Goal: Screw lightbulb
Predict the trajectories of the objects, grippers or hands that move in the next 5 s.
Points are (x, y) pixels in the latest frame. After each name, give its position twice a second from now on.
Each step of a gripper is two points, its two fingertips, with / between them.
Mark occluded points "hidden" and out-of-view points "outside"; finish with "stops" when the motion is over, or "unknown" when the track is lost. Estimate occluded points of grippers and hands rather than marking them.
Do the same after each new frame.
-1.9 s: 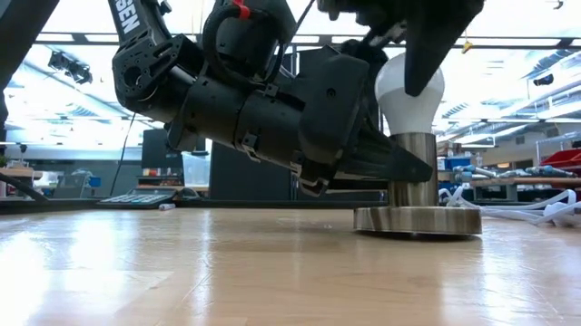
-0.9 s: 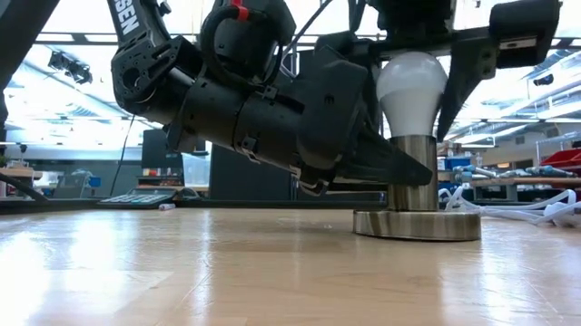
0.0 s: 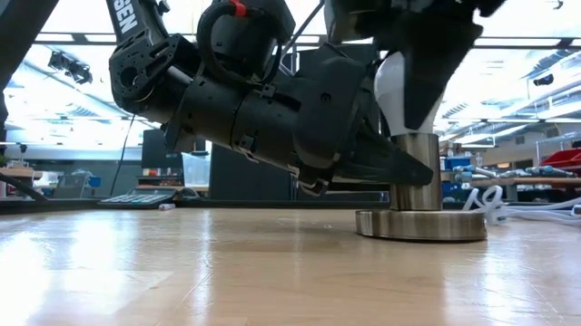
robot's left gripper: (408, 194)/(424, 188) (407, 193)/(424, 188) (407, 194)/(424, 189) (401, 188)/(422, 180) (348, 186)/(359, 182) (275, 145)/(277, 138) (255, 28)/(249, 11) (246, 54)/(242, 47) (213, 81)/(211, 78) (171, 91)/(171, 91) (134, 122)/(134, 122)
robot's right gripper: (409, 129)/(388, 144) (413, 122)/(376, 138) (442, 114)/(376, 127) (468, 74)/(405, 101) (456, 4)/(412, 40) (480, 14)/(438, 55) (505, 41)/(455, 80) (543, 87)/(475, 109) (575, 104)/(492, 122) outside/(513, 132) outside/(499, 136)

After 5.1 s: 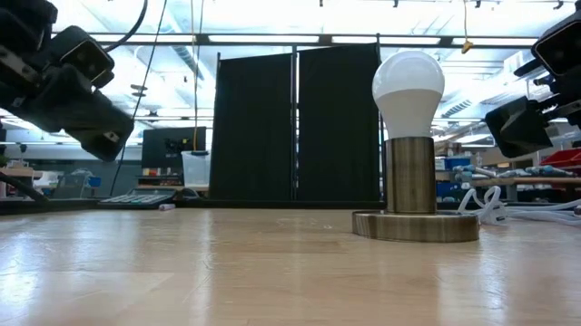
robot's left gripper: (132, 127)/(132, 126) (112, 182)/(111, 181) (118, 160)/(118, 159) (108, 132)/(107, 131) (112, 111)/(111, 110) (138, 100)/(138, 99) (141, 92)/(141, 92) (144, 60)/(144, 59) (146, 44)/(146, 43) (158, 38)/(158, 37) (196, 49)/(196, 48)
robot's right gripper: outside/(499, 136) outside/(500, 122) outside/(518, 131) outside/(509, 51) (567, 13)/(496, 60) (479, 57)/(452, 88) (469, 65)/(448, 93) (469, 61)/(448, 90) (472, 15)/(449, 55) outside/(442, 33) outside/(397, 28)

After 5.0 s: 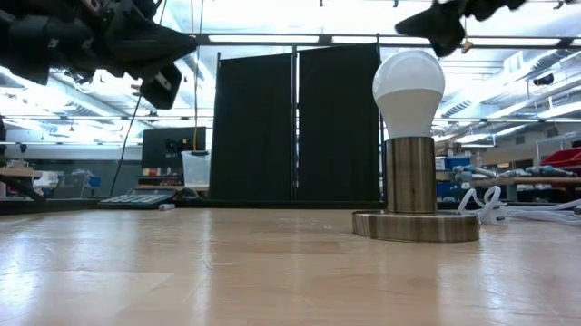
white light bulb: (409, 94) (409, 94) (409, 94) (409, 94) (418, 91) (426, 91) (425, 94) (423, 98) (417, 103) (412, 106) (408, 109)
brushed metal lamp base: (414, 197) (414, 197) (414, 197) (414, 197) (425, 197) (433, 197) (432, 197) (428, 197) (420, 197) (415, 197) (411, 197)
robot's left gripper: (196, 49)/(196, 48) (255, 100)/(253, 95) (326, 142)/(331, 133) (374, 167)/(390, 163) (386, 178)/(411, 175) (397, 179)/(420, 172) (410, 175)/(438, 172) (415, 191)/(440, 190) (411, 188)/(430, 190) (404, 189)/(424, 191) (401, 192)/(421, 195)
robot's right gripper: outside/(397, 28) outside/(396, 15) (434, 2)/(412, 40) (428, 4)/(408, 42) (428, 6)/(408, 43) (421, 5)/(404, 42) (419, 8)/(402, 43) (421, 22)/(406, 56) (439, 34)/(427, 69) (432, 45)/(438, 66) (400, 63)/(418, 81)

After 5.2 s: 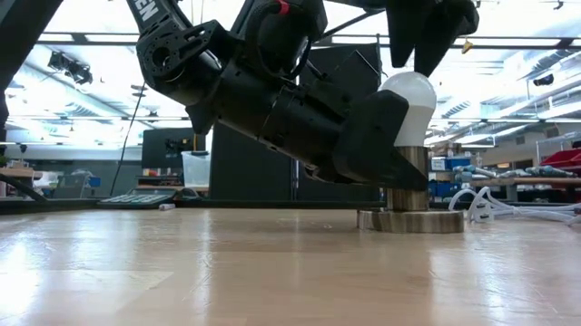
robot's right gripper: (398, 68)/(418, 84) (392, 82)/(413, 93) (386, 93)/(408, 103) (395, 92)/(409, 108) (390, 98)/(418, 116) (386, 115)/(414, 129) (391, 119)/(408, 128) (400, 131)/(402, 136) (413, 131)/(389, 133) (435, 137)/(381, 131) (439, 116)/(384, 117)

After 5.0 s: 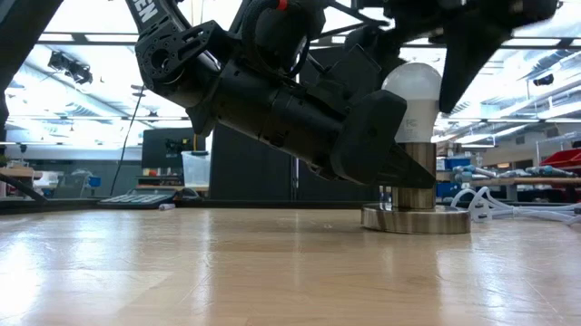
white light bulb: (413, 102) (416, 101) (413, 103) (409, 105) (407, 107) (410, 105) (412, 104) (417, 96) (425, 79) (428, 70) (428, 65)
brushed metal lamp base: (415, 195) (417, 195) (414, 195) (412, 195) (410, 196) (412, 195) (414, 195) (422, 191) (439, 181) (450, 175) (458, 172)
robot's left gripper: (408, 188)/(428, 192) (409, 187)/(428, 191) (408, 189)/(428, 193) (402, 188)/(422, 191) (401, 187)/(422, 189) (402, 188)/(422, 191) (402, 188)/(423, 190) (412, 175)/(433, 177) (422, 170)/(443, 169) (455, 163)/(469, 159) (454, 166)/(468, 160)
robot's right gripper: (439, 116)/(384, 117) (468, 94)/(421, 109) (464, 46)/(442, 64) (459, 88)/(462, 111) (433, 136)/(443, 133) (414, 139)/(426, 140) (388, 112)/(397, 125) (371, 107)/(374, 117) (373, 92)/(372, 103) (408, 56)/(371, 82) (389, 62)/(355, 90)

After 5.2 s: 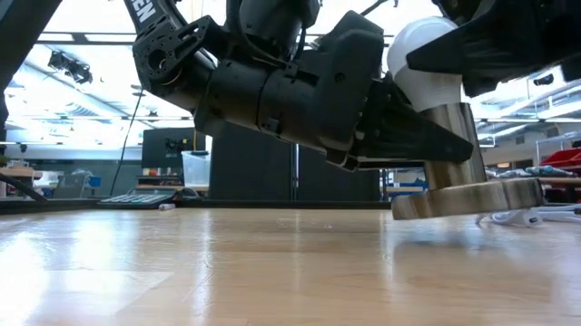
white light bulb: (428, 63) (410, 73) (404, 75) (399, 76) (400, 74) (404, 67) (419, 51) (438, 32) (434, 43) (414, 63) (400, 73)
brushed metal lamp base: (461, 170) (417, 161) (411, 159) (406, 157) (407, 156) (418, 155) (448, 154) (471, 146) (464, 154) (440, 165) (418, 165)
robot's left gripper: (451, 166)/(466, 161) (409, 154)/(430, 153) (393, 150)/(417, 148) (397, 153)/(420, 150) (399, 152)/(422, 149) (405, 150)/(429, 147) (439, 149)/(458, 145) (459, 142)/(473, 133) (456, 149)/(470, 141) (430, 157)/(450, 155) (400, 158)/(423, 156)
robot's right gripper: (398, 65)/(360, 93) (405, 69)/(397, 91) (370, 78)/(383, 95) (360, 83)/(374, 95) (361, 84)/(370, 93) (363, 77)/(370, 86) (382, 59)/(368, 78) (436, 19)/(380, 59) (438, 17)/(375, 73) (409, 71)/(381, 102) (377, 100)/(381, 117)

